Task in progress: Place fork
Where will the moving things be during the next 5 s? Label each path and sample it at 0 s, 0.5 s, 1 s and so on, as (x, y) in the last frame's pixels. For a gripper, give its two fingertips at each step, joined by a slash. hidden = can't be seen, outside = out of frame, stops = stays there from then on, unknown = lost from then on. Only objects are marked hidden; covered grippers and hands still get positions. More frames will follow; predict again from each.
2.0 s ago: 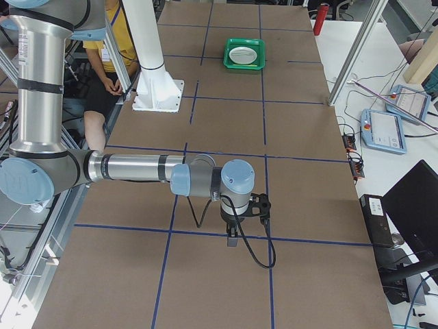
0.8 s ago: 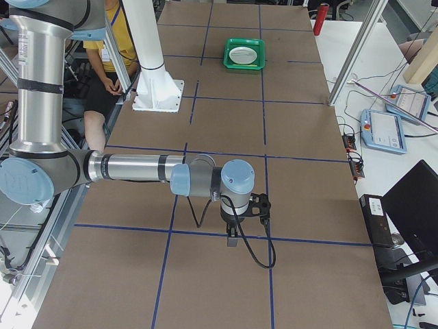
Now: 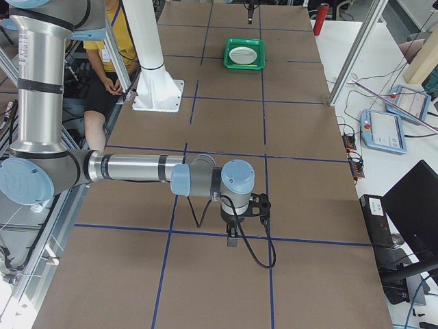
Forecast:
pale plastic fork: (243, 53) (243, 53) (243, 53) (243, 53) (243, 53) (243, 53) (243, 53) (244, 51) (245, 46) (246, 43) (246, 43)
robot's left gripper: (250, 23)/(249, 28) (246, 43)/(245, 49) (244, 49)/(244, 54) (244, 52)/(244, 57) (244, 54)/(244, 58) (244, 54)/(243, 58) (243, 55)/(243, 58) (243, 55)/(243, 58) (244, 55)/(244, 56) (247, 42)/(247, 43) (246, 43)/(246, 44)

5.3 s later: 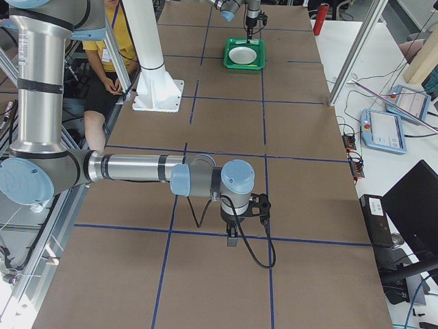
robot's left gripper: (247, 45)/(247, 46) (247, 46)/(248, 47) (248, 44)/(248, 48) (250, 35)/(249, 39) (251, 12)/(249, 16) outside outside outside stops

